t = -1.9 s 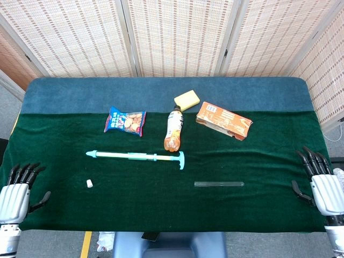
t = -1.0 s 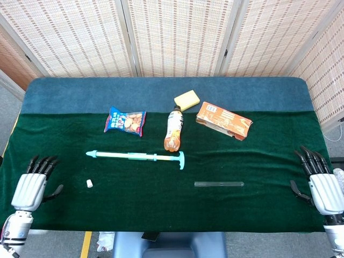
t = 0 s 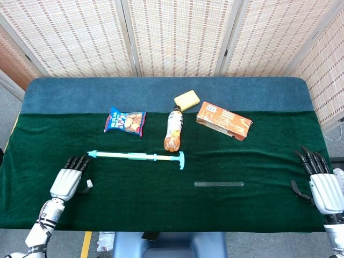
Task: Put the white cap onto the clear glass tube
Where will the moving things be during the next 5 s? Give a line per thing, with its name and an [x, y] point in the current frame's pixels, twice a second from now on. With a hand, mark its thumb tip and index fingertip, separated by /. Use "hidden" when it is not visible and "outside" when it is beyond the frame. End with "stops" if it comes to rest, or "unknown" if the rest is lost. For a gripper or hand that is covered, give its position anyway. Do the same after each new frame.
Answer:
small white cap: [90, 183] [89, 183] [88, 179] [87, 174] stops
left hand: [89, 188]/[91, 157] [89, 187]/[92, 156] [89, 182]/[90, 153] [87, 173]/[88, 148] [86, 174]/[87, 150] [85, 178]/[85, 150] [82, 178]/[81, 153] [82, 178]/[85, 164] [85, 180]/[88, 167] [85, 179]/[88, 170] [85, 178]/[88, 170]

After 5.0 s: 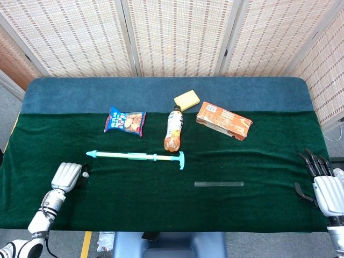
small white cap: [85, 175] [85, 175] [85, 174] [86, 172] [86, 175] [87, 178] [87, 179] [86, 180] [86, 180] [89, 172] [103, 160]
clear glass tube: [219, 184] [219, 184] [219, 184] [219, 184] [219, 184] [219, 184] [219, 184] [219, 182] [218, 181] [211, 179] [186, 175]
left hand: [85, 178]/[88, 170] [85, 178]/[87, 171] [85, 177]/[86, 170] [84, 175]/[85, 167] [83, 178]/[85, 170] [85, 182]/[86, 174] [85, 183]/[86, 175] [84, 183]/[85, 175] [83, 183]/[85, 175] [87, 176]/[88, 167] [100, 164]/[101, 154]
right hand: [296, 183]/[299, 154] [296, 183]/[299, 154] [295, 183]/[298, 154] [279, 185]/[277, 157] [244, 189]/[239, 168] [227, 192]/[222, 174] [221, 190]/[216, 175] [218, 186]/[216, 177] [217, 185]/[214, 176] [210, 183]/[207, 174] [183, 179]/[181, 169]

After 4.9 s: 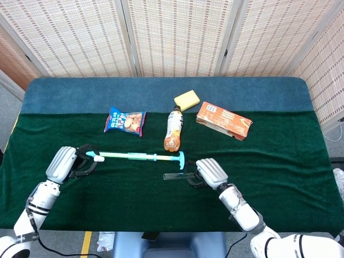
small white cap: [99, 159] [118, 166] [128, 172] [130, 171] [130, 171] [131, 171] [133, 173] [139, 176] [147, 183] [154, 186] [153, 182]
clear glass tube: [191, 175] [169, 174] [160, 174] [159, 173] [159, 173] [157, 174] [160, 173] [166, 173] [172, 177] [176, 179] [175, 174]
left hand: [96, 162]/[97, 153] [114, 169]/[117, 160] [124, 176]/[127, 166] [125, 175]/[128, 166] [126, 175]/[129, 166] [127, 175]/[130, 166] [127, 180]/[131, 155] [122, 183]/[127, 145] [115, 182]/[118, 144] [109, 181]/[110, 143] [95, 175]/[94, 138]
right hand: [188, 180]/[185, 169] [165, 178]/[162, 169] [156, 177]/[153, 168] [153, 177]/[151, 168] [153, 177]/[150, 168] [150, 177]/[148, 169] [155, 177]/[153, 169] [163, 177]/[161, 169] [171, 180]/[168, 172] [178, 185]/[174, 169] [189, 173]/[182, 157]

